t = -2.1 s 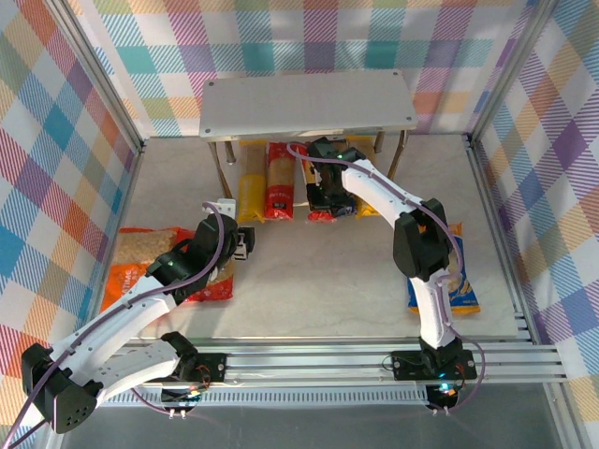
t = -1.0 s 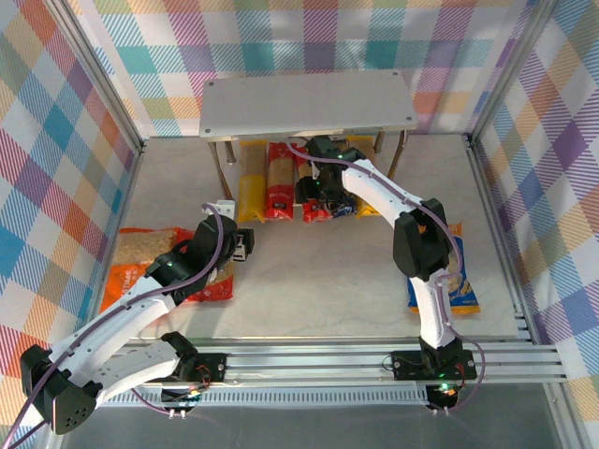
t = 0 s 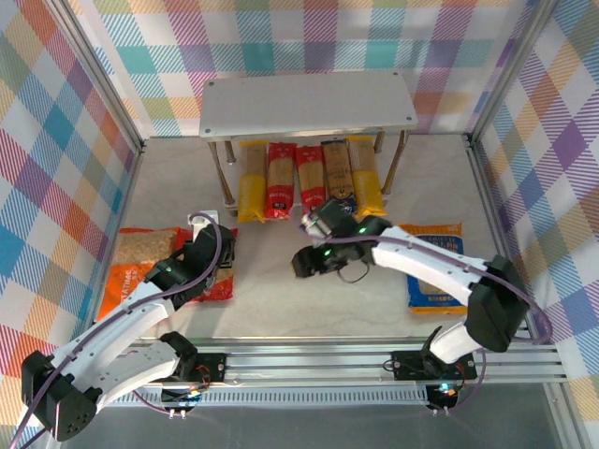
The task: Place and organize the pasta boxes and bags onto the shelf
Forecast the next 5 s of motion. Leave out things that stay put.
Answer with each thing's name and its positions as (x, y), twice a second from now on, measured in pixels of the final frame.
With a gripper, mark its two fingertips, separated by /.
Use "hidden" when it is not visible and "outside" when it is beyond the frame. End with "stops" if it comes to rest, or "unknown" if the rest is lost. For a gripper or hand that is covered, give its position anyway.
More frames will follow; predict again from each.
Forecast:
red pasta bag: (201, 266) (201, 266) (201, 266) (202, 266) (222, 276) (270, 285) (308, 285) (314, 283) stops
robot's left gripper: (201, 241)/(223, 239) (168, 232)/(192, 226) (160, 236)/(184, 230) (159, 236)/(185, 230) (166, 235)/(190, 230) (180, 245)/(207, 242) (173, 260)/(203, 253) (166, 267)/(200, 257) (157, 265)/(190, 255) (151, 271)/(181, 263) (161, 267)/(166, 266)
robot's right gripper: (297, 270)/(314, 265) (233, 289)/(250, 284) (224, 287)/(241, 282) (219, 284)/(233, 280) (245, 289)/(246, 288) (303, 293)/(304, 292) (341, 292)/(341, 292) (327, 275)/(350, 269) (335, 262)/(359, 256) stops

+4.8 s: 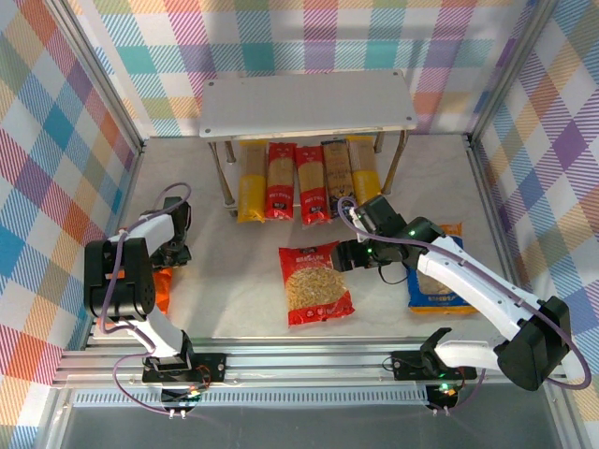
orange pasta bag: (139, 271) (154, 268) (193, 266) (232, 265) stops
blue pasta bag: (437, 268) (437, 268) (437, 268) (437, 268) (437, 268) (437, 268) (435, 267) (413, 274) (388, 277) (383, 280) (383, 280)
robot's left gripper: (158, 269)/(172, 266) (172, 266)/(177, 265) (230, 261)/(234, 259) (251, 260)/(260, 257) (252, 252)/(268, 248) (252, 248)/(269, 246) (253, 246)/(270, 244) (254, 243)/(271, 241) (254, 243)/(271, 242) (252, 245)/(269, 243) (244, 243)/(263, 242)
robot's right gripper: (337, 261)/(362, 256) (337, 260)/(362, 255) (330, 257)/(355, 252) (341, 248)/(366, 245) (383, 244)/(410, 245) (402, 258)/(426, 260) (416, 267)/(417, 268) (393, 272)/(394, 272) (368, 277)/(369, 277) (348, 279)/(364, 276) (325, 310)/(327, 309)

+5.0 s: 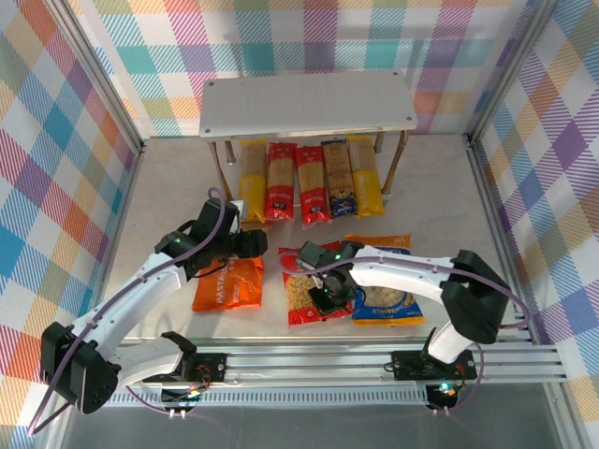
red pasta bag: (314, 283) (314, 283) (312, 275) stops
blue pasta bag: (383, 280) (383, 280) (383, 280) (383, 280) (383, 280) (383, 279) (382, 278) (382, 276) (382, 275) (388, 277) (407, 262)
robot's right gripper: (325, 310)/(327, 309) (318, 315)/(319, 314) (313, 304)/(314, 304) (308, 290)/(326, 282) (365, 278)/(401, 276) (366, 276)/(401, 278) (365, 280)/(399, 282) (370, 282)/(390, 283) (379, 281)/(381, 281) (387, 287)/(388, 287) (403, 273)/(404, 273)

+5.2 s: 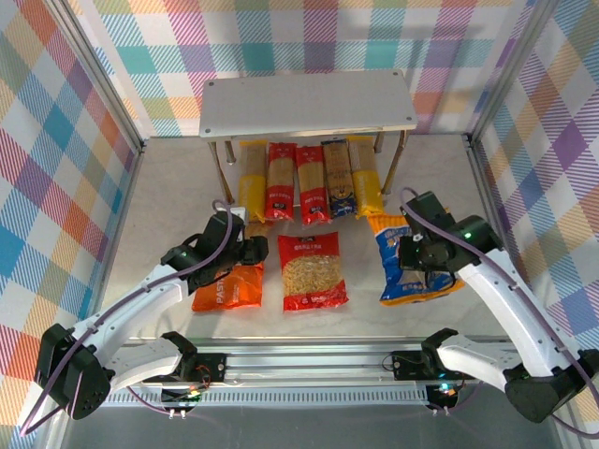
blue pasta bag: (415, 256) (414, 169) (411, 119) (410, 92) (401, 81) (391, 75) (381, 80) (378, 85) stops
robot's left gripper: (244, 244)/(263, 244) (248, 229)/(268, 229) (249, 228)/(269, 228) (247, 229)/(268, 230) (248, 230)/(269, 231) (245, 230)/(267, 231) (245, 230)/(266, 231) (245, 229)/(266, 230) (244, 229)/(266, 230) (244, 229)/(265, 230) (241, 239)/(262, 240)
robot's right gripper: (411, 257)/(412, 257) (414, 172)/(416, 172) (408, 95)/(409, 95) (413, 83)/(414, 83) (407, 65)/(408, 65) (390, 70)/(391, 70) (379, 72)/(388, 74) (371, 72)/(394, 75) (390, 85)/(410, 87) (403, 99)/(408, 100) (402, 113)/(409, 114)

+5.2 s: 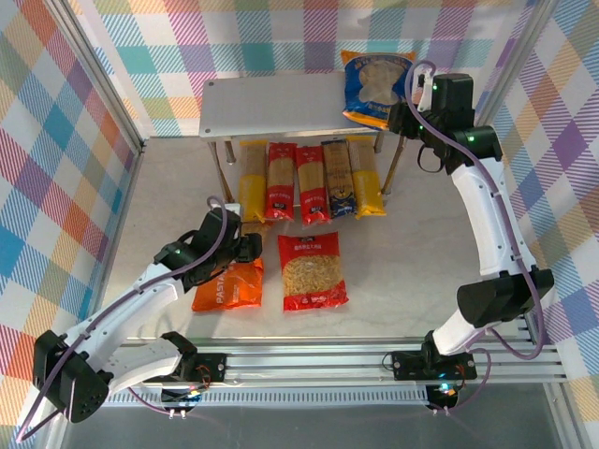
orange pasta bag: (232, 265) (232, 265) (232, 265) (232, 265) (234, 263) (235, 261) (237, 259) (237, 262) (234, 265) (227, 265) (227, 248)
robot's left gripper: (235, 241)/(256, 242) (227, 259)/(247, 258) (216, 264)/(245, 262) (212, 267)/(241, 262) (217, 267)/(247, 263) (227, 265)/(245, 263) (235, 262)/(242, 262) (237, 265)/(242, 264) (235, 265)/(236, 265) (230, 263)/(230, 263) (225, 251)/(225, 251)
robot's right gripper: (395, 114)/(415, 116) (413, 123)/(440, 124) (364, 206)/(389, 204) (349, 231)/(372, 228) (349, 227)/(373, 224) stops

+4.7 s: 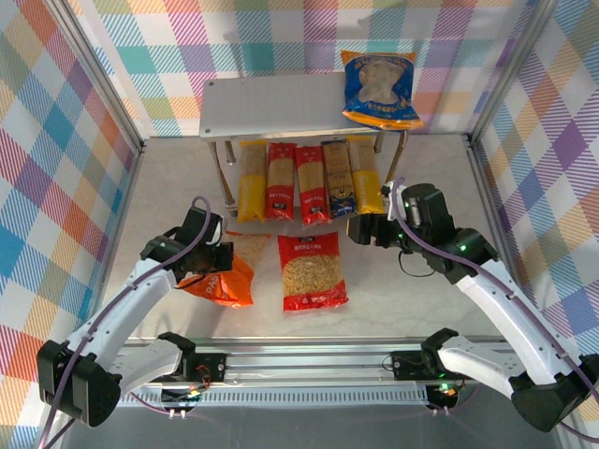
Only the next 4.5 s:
orange pasta bag: (225, 266) (229, 236) (233, 207) (241, 176) (237, 132) (235, 100) (238, 92) (239, 89) (246, 94) (248, 103)
robot's left gripper: (227, 259)/(228, 259) (226, 245)/(226, 245) (228, 205)/(228, 205) (238, 163)/(239, 163) (237, 114)/(238, 114) (233, 82)/(233, 82) (238, 76)/(238, 76) (237, 71)/(238, 71) (244, 79)/(244, 79) (236, 98)/(254, 102)
robot's right gripper: (350, 225)/(374, 224) (349, 225)/(373, 224) (346, 226)/(370, 225) (343, 226)/(367, 225) (342, 226)/(366, 225) (338, 222)/(362, 221) stops

